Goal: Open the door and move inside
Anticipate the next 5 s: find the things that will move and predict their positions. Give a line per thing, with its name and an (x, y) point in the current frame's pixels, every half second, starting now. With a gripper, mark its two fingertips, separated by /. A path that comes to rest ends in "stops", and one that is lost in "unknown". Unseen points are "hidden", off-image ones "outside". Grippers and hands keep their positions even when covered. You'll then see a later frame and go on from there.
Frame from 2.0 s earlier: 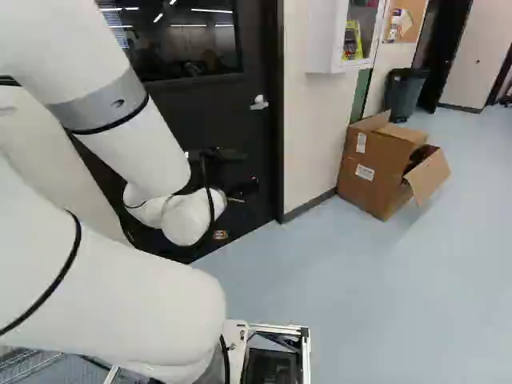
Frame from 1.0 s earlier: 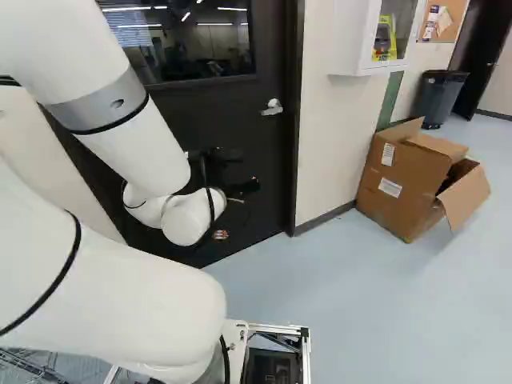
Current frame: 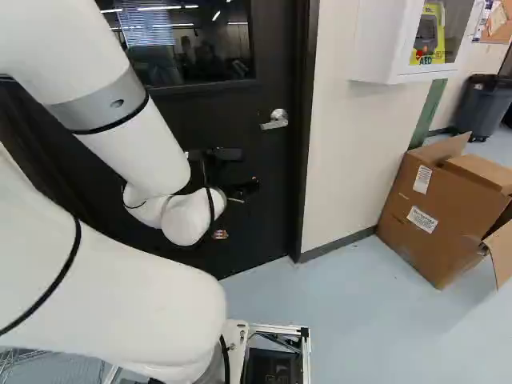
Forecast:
black robot gripper: (254, 182)/(258, 185) (256, 176)/(261, 179) (259, 171)/(263, 174) (263, 162)/(268, 165) (271, 150)/(275, 153) (275, 138)/(280, 141) (278, 125)/(283, 128) (277, 112)/(281, 115) (271, 101)/(275, 105) (268, 102)/(273, 105) (268, 108)/(273, 111)

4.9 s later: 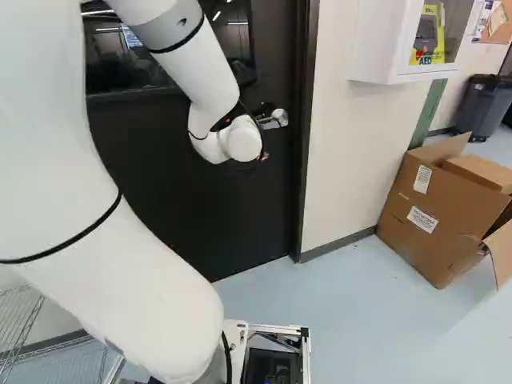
black robot gripper: (268, 106)/(273, 109) (268, 115)/(273, 118) (268, 124)/(273, 127) (267, 132)/(272, 135) (267, 141)/(272, 144) (267, 145)/(272, 148) (265, 136)/(269, 139) (264, 127)/(268, 130) (264, 118)/(269, 121) (266, 112)/(271, 116) (268, 114)/(272, 117)

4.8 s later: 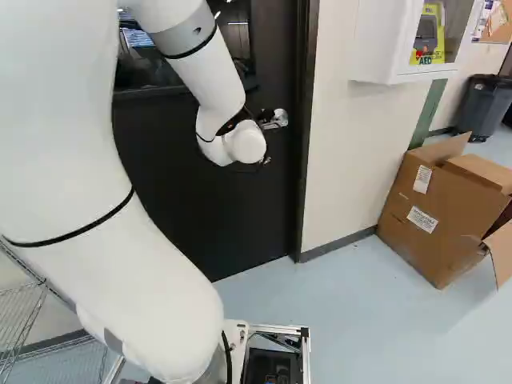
dark door with window and silver lever handle: (178, 133) (178, 133) (178, 133) (177, 133) (177, 132) (176, 132) (176, 132) (175, 131) (173, 130) (171, 128) (168, 127)
black robot gripper: (267, 112)/(272, 115) (268, 118)/(273, 121) (270, 123)/(274, 126) (270, 129)/(275, 133) (268, 137)/(273, 140) (267, 142)/(272, 145) (266, 142)/(270, 145) (261, 140)/(266, 143) (254, 138)/(258, 141) (245, 136)/(249, 139) (236, 135)/(240, 137)

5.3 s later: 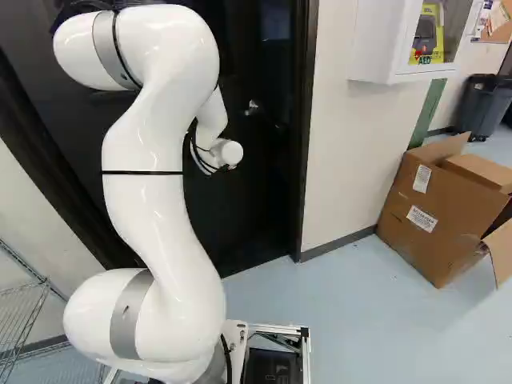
dark door with window and silver lever handle: (166, 126) (163, 124) (159, 122) (155, 122) stops
black robot gripper: (230, 134)/(234, 137) (221, 134)/(225, 137) (214, 134)/(218, 136) (219, 134)/(223, 137) (227, 135)/(232, 138) (236, 136)/(240, 139) (244, 136)/(248, 140) (250, 139)/(255, 142) (255, 143)/(260, 146) (260, 151)/(265, 154) (265, 160)/(269, 164)

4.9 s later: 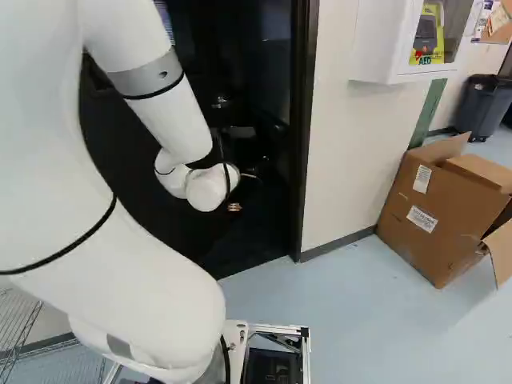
dark door with window and silver lever handle: (153, 121) (153, 121) (162, 121) (196, 121) (200, 127) (201, 133) (189, 140) (186, 142) (182, 144) stops
black robot gripper: (264, 158)/(269, 162) (267, 168)/(272, 171) (267, 169)/(272, 172) (267, 169)/(272, 172) (267, 169)/(272, 172) (267, 169)/(272, 172) (267, 169)/(272, 172) (267, 168)/(272, 172) (267, 168)/(272, 171) (262, 166)/(267, 169) (257, 164)/(261, 167)

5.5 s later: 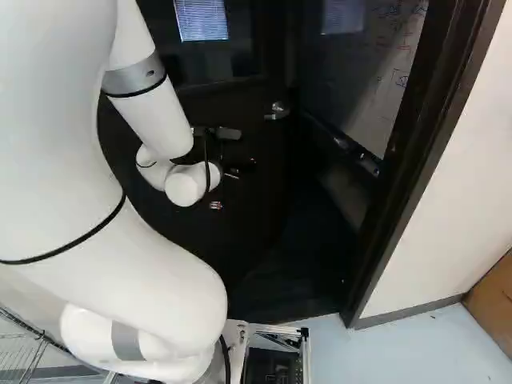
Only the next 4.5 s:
dark door with window and silver lever handle: (182, 144) (175, 142) (169, 139) (161, 138) (153, 137) (146, 137) (138, 137) (130, 138) (124, 139) (122, 139)
black robot gripper: (251, 162)/(256, 165) (242, 159)/(247, 163) (233, 157)/(238, 161) (223, 155)/(227, 158) (214, 154)/(218, 157) (206, 152)/(211, 155) (198, 151)/(203, 154) (191, 150)/(196, 153) (188, 149)/(192, 152) (185, 148)/(190, 151)

